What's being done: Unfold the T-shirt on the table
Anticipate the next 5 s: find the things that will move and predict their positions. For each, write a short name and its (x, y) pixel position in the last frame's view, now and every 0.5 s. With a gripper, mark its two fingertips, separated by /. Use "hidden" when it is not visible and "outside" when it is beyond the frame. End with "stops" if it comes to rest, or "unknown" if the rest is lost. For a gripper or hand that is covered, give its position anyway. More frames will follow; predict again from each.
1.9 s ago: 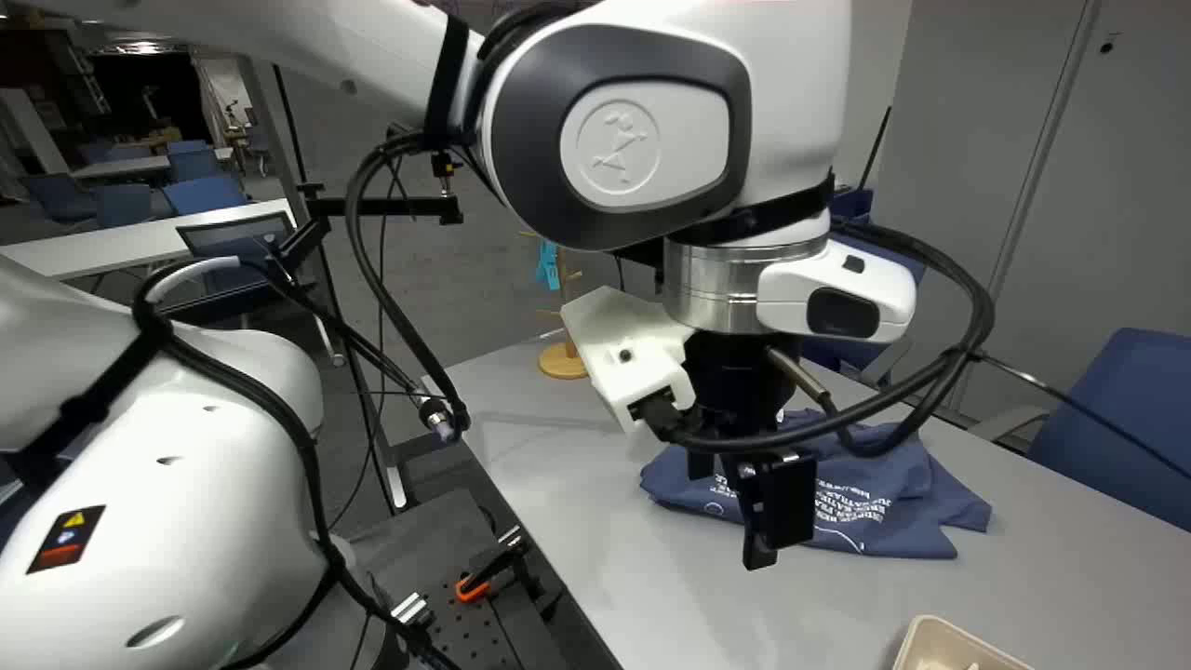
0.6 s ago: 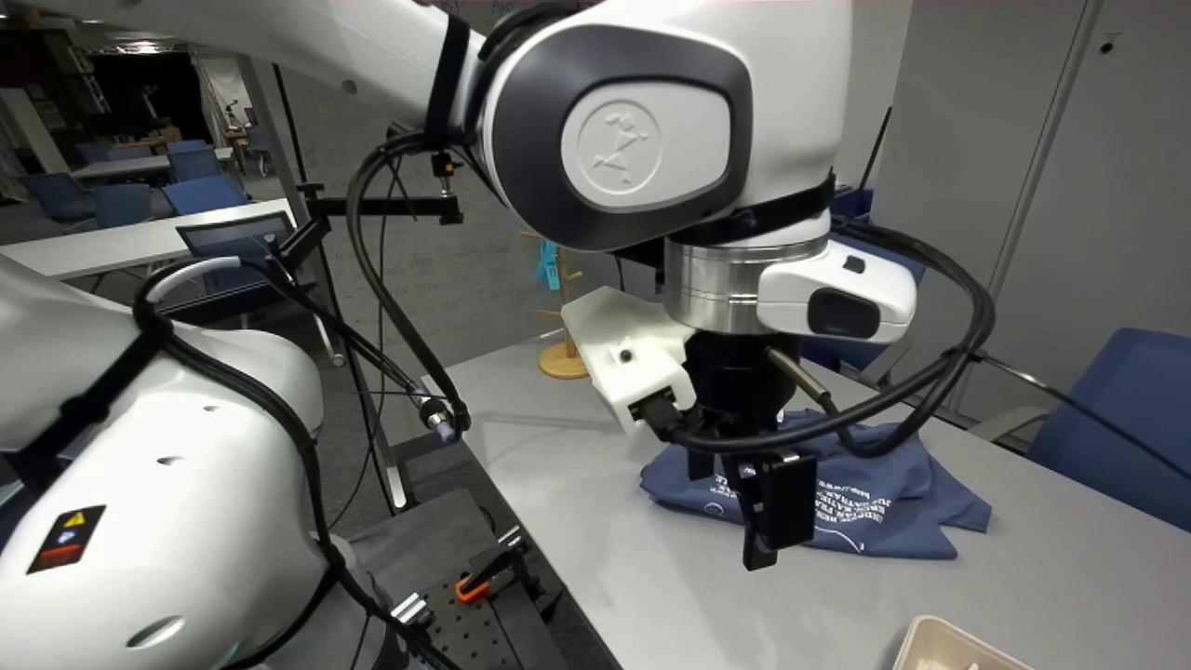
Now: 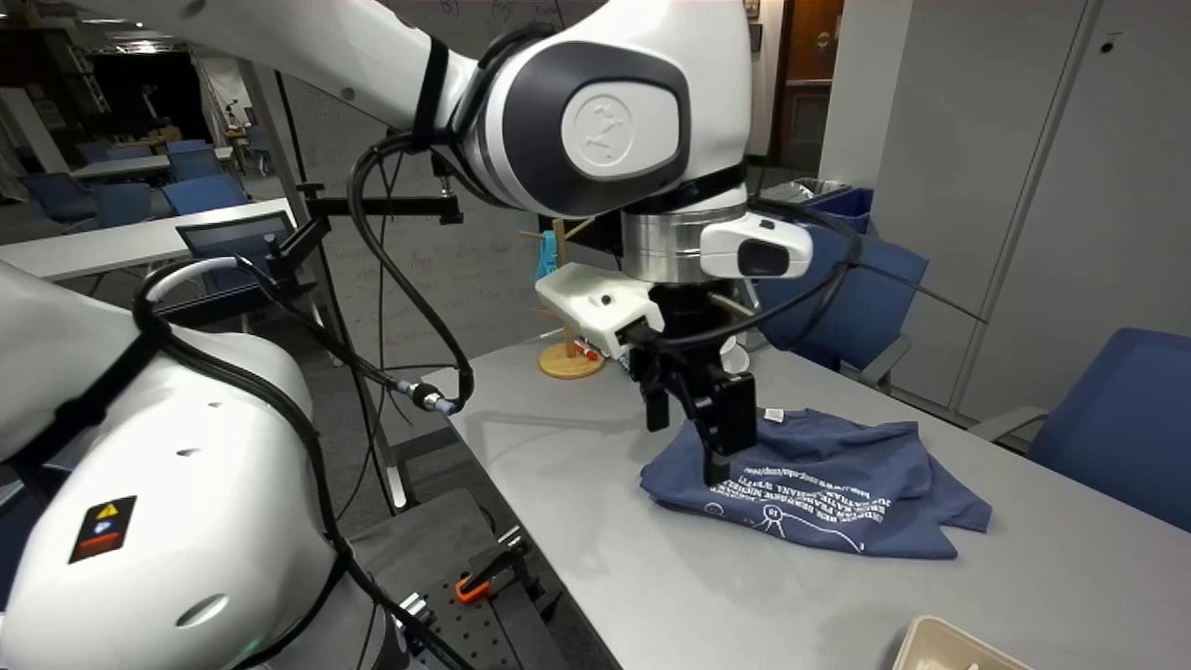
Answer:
gripper: (719, 480)/(665, 431) (659, 392)/(610, 368) (659, 384)/(611, 362) (680, 378)/(633, 356) (698, 385)/(657, 363) (702, 387)/(661, 365) (710, 393)/(668, 375) (719, 407)/(677, 394) (732, 419)/(690, 409) (734, 421)/(699, 414) (729, 417)/(718, 415)

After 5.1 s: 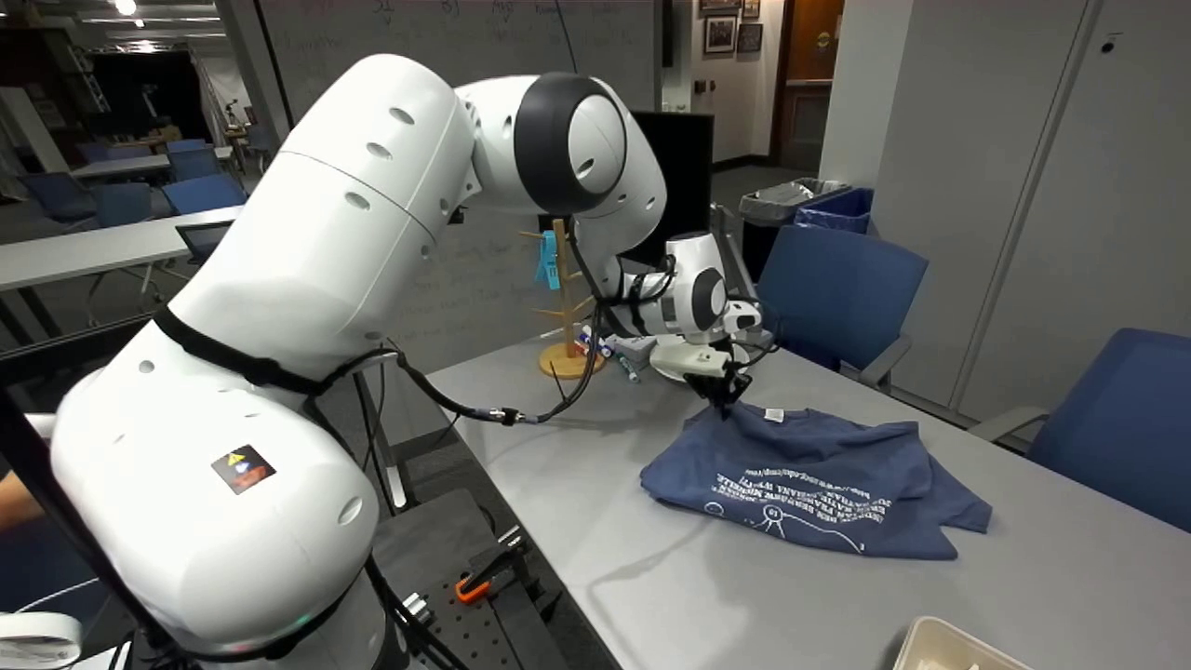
blue T-shirt: (813, 482) (813, 481) (810, 482) (803, 486) (788, 497) (784, 498) stops
gripper: (727, 416)/(722, 415) (736, 411)/(734, 411) (765, 437)/(763, 436) (669, 479)/(668, 478) (616, 488)/(604, 484) (642, 460)/(606, 447) (689, 414)/(650, 396) (728, 425)/(690, 404) (774, 432)/(734, 412) (774, 434)/(734, 414) (783, 452)/(742, 431)

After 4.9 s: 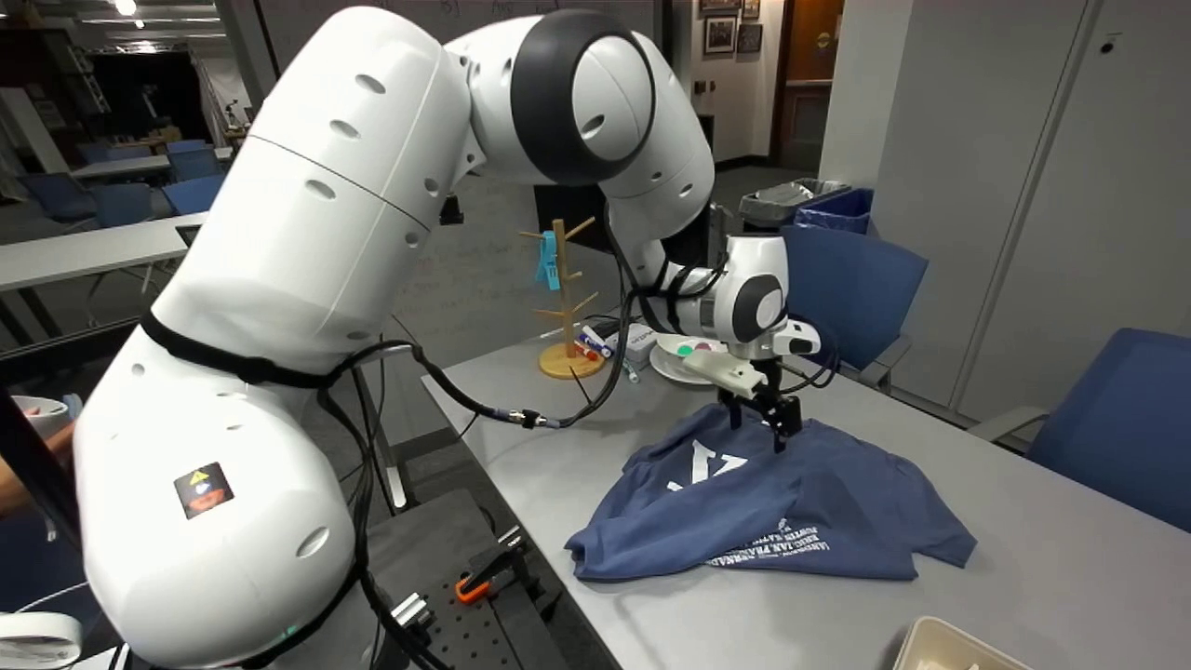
blue T-shirt: (778, 499) (778, 499) (778, 499) (778, 499) (780, 499) (783, 499) (782, 508) (781, 519) (780, 527) stops
gripper: (779, 449)/(739, 428) (794, 458)/(754, 437) (803, 469)/(771, 453) (795, 467)/(788, 463) (819, 469)/(817, 468) (887, 505)/(885, 504) (846, 564)/(844, 563) (843, 634)/(841, 632) (833, 656)/(832, 655) (841, 661)/(826, 648) (924, 657)/(873, 646)

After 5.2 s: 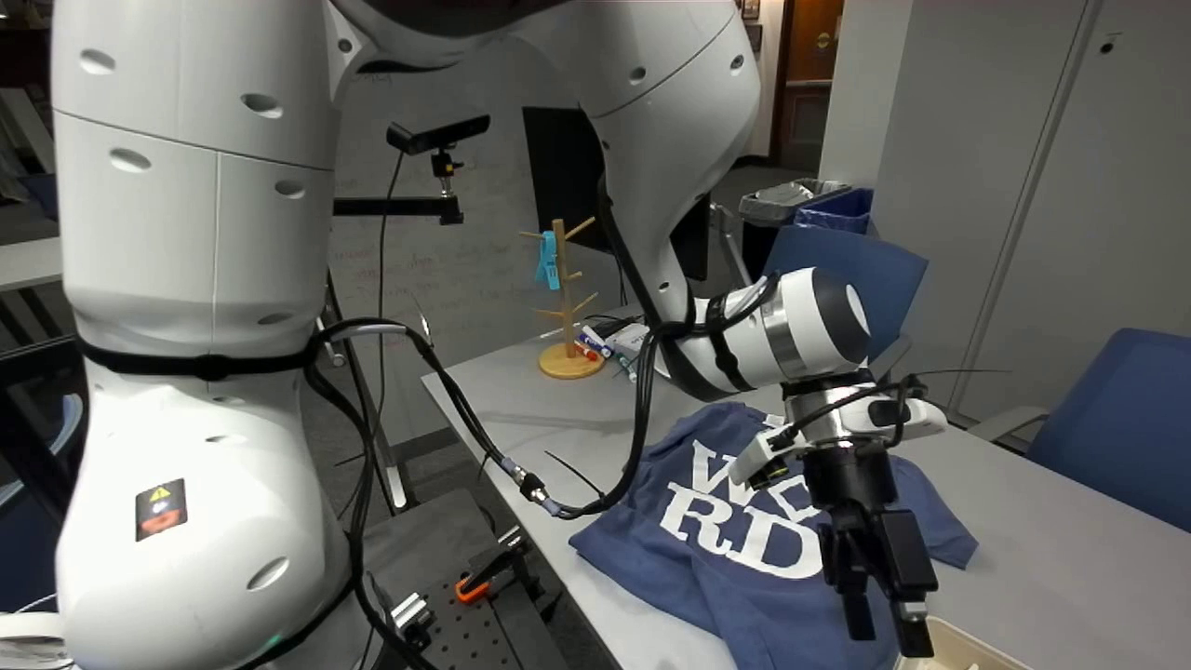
blue T-shirt: (780, 532) (780, 532) (780, 532) (780, 532) (780, 532) (780, 532) (780, 532) (780, 534) (770, 541) (757, 550) (746, 558)
gripper: (921, 653)/(870, 639) (814, 582)/(781, 552) (715, 474)/(692, 454) (715, 479)/(692, 458) (678, 500)/(658, 480) (656, 509)/(643, 486) (658, 528)/(647, 503) (666, 547)/(658, 526) (663, 545)/(662, 541) (658, 556)/(657, 555) (637, 580)/(635, 573)

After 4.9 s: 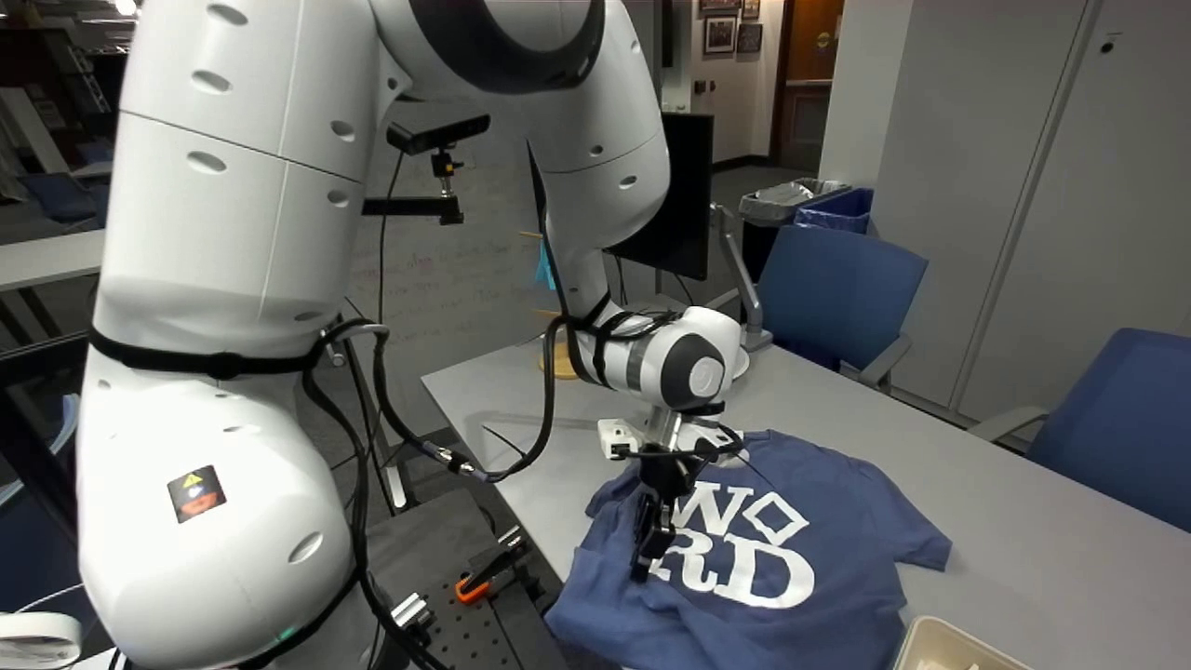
gripper: (639, 577)/(638, 574) (626, 584)/(622, 566) (636, 571)/(636, 571) (633, 567)/(627, 549) (637, 562)/(623, 532) (646, 584)/(631, 555) (641, 602)/(627, 573) (624, 646)/(615, 610) outside/(616, 658) outside outside

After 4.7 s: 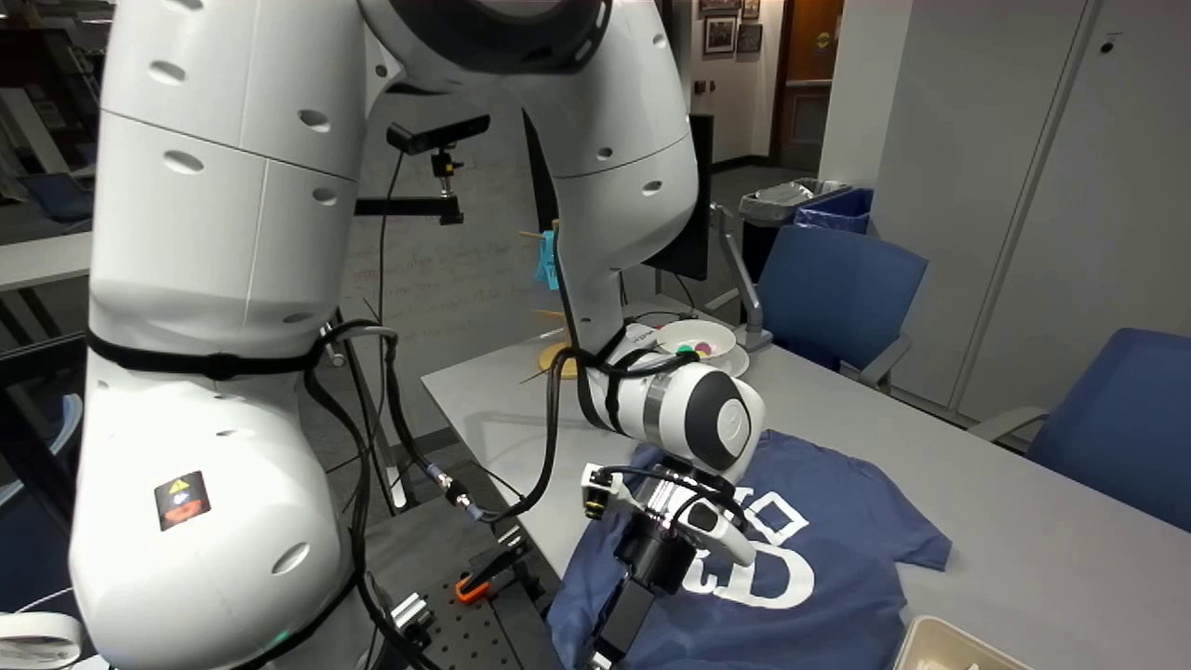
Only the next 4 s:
gripper: outside outside outside/(625, 661) outside/(654, 652) outside/(656, 649) outside/(671, 635) (730, 601)/(710, 555) (761, 487)/(724, 448) (716, 415)/(673, 387)

